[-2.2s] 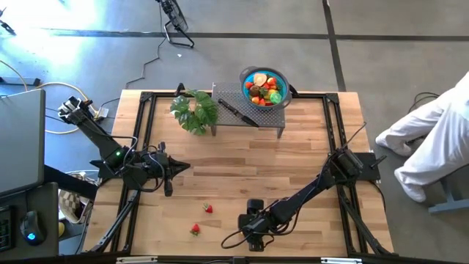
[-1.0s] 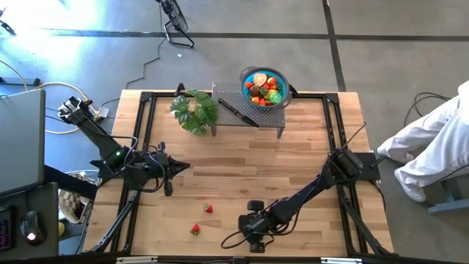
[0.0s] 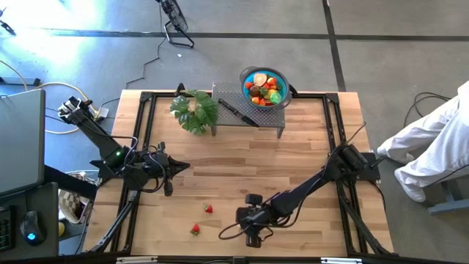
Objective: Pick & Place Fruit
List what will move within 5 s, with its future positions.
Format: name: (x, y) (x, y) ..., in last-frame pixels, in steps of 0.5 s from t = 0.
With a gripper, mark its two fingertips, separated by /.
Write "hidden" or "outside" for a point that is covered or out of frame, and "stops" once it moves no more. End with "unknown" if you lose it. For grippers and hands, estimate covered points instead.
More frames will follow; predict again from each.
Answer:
yellow-red cherry: hidden (235, 199) (237, 160) (250, 105) hidden hidden hidden hidden (260, 95) stops
robot's left gripper: (190, 165)/(190, 165) (190, 166)/(190, 166) (190, 167)/(190, 167) (190, 167)/(190, 167) (190, 166)/(190, 166) (190, 166)/(190, 166) (190, 166)/(190, 166) (190, 166)/(190, 166) (190, 166)/(190, 166) (190, 173)/(190, 173) (189, 180)/(189, 180)
robot's right gripper: (242, 228)/(242, 222) (235, 211)/(236, 205) (235, 167)/(237, 161) (247, 107)/(251, 103) (259, 85)/(263, 82) (267, 89)/(271, 86) (265, 91)/(269, 88) (261, 93)/(266, 87) (261, 97)/(267, 90) (253, 133)/(254, 128) (260, 166)/(260, 164)

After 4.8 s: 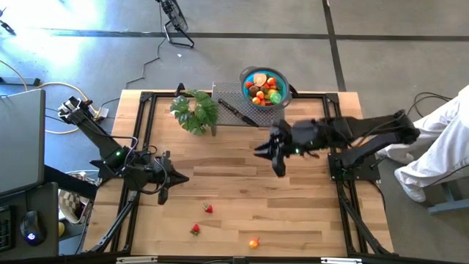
robot's right gripper: (254, 153)/(255, 149) (262, 189)/(262, 188) (265, 209)/(265, 209) (257, 215)/(256, 211) (255, 225)/(251, 205) (253, 238)/(247, 218) (255, 245)/(249, 228) (256, 249)/(251, 232) stops

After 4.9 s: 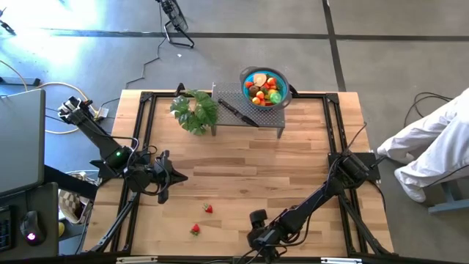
yellow-red cherry: hidden hidden hidden hidden hidden (240, 221) (237, 186) (239, 139) (248, 100) (258, 88) (263, 88)
robot's left gripper: (188, 179)/(188, 179) (188, 179)/(188, 179) (188, 179)/(188, 179) (188, 179)/(188, 179) (187, 178)/(187, 178) (187, 178)/(187, 178) (187, 178)/(187, 178) (189, 169)/(189, 169) (189, 168)/(189, 168) (188, 165)/(188, 165) (188, 164)/(188, 164)
robot's right gripper: (257, 250)/(252, 234) (257, 251)/(253, 238) (254, 252)/(251, 241) (253, 250)/(252, 243) (251, 249)/(250, 243) (239, 227)/(239, 220) (235, 189)/(236, 182) (236, 141)/(240, 136) (244, 95)/(249, 92) (259, 90)/(263, 88) (267, 88)/(272, 86)

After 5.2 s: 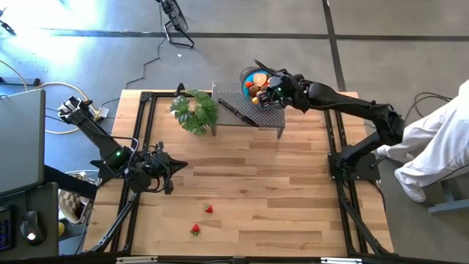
robot's left gripper: (188, 164)/(188, 164) (188, 164)/(188, 164) (188, 164)/(188, 164) (188, 164)/(188, 164) (188, 164)/(188, 164) (188, 174)/(188, 174) (186, 186)/(186, 186) stops
robot's right gripper: (268, 87)/(273, 85) (267, 87)/(275, 84) (261, 83)/(269, 79) (249, 98)/(253, 94) (241, 122)/(243, 118) (240, 149)/(241, 144) (230, 174)/(231, 169) (225, 181)/(225, 176) (223, 182)/(224, 178) (218, 194)/(219, 189) (217, 194)/(218, 190)

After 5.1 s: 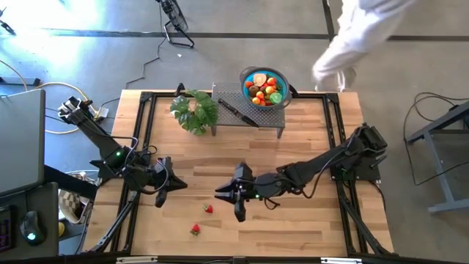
robot's left gripper: (187, 187)/(187, 187) (188, 183)/(188, 183) (191, 189)/(191, 189) (196, 198)/(196, 198) (196, 197)/(196, 198) (196, 192)/(196, 203) (198, 198)/(200, 208) (201, 202)/(203, 212) (204, 207)/(203, 219) (209, 198)/(206, 210) (211, 203)/(207, 214)
robot's right gripper: (216, 195)/(216, 191) (208, 208)/(208, 204) (214, 209)/(214, 205) (240, 193)/(240, 189) (248, 186)/(248, 182) stops

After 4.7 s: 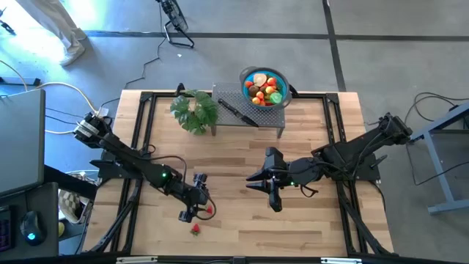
red strawberry: (208, 209) (208, 209) (208, 210) (207, 210) (207, 210) (207, 210) (207, 209) (216, 185) (219, 159) (216, 133) (212, 119)
robot's left gripper: (210, 199)/(206, 210) (212, 206)/(207, 217) (210, 207)/(206, 218) (210, 207)/(206, 218) (209, 208)/(207, 215) (209, 208)/(207, 215) (210, 207)/(209, 214) (220, 184)/(220, 191) (224, 156)/(223, 164) (218, 124)/(221, 133) (213, 112)/(217, 121)
robot's right gripper: (248, 185)/(248, 181) (248, 185)/(248, 181) (248, 185)/(248, 180) (248, 185)/(248, 180) (248, 185)/(248, 180) (248, 185)/(248, 181) (250, 195)/(250, 190) (261, 193)/(260, 188) (273, 170)/(272, 166) (265, 139)/(265, 135) (260, 117)/(261, 114)

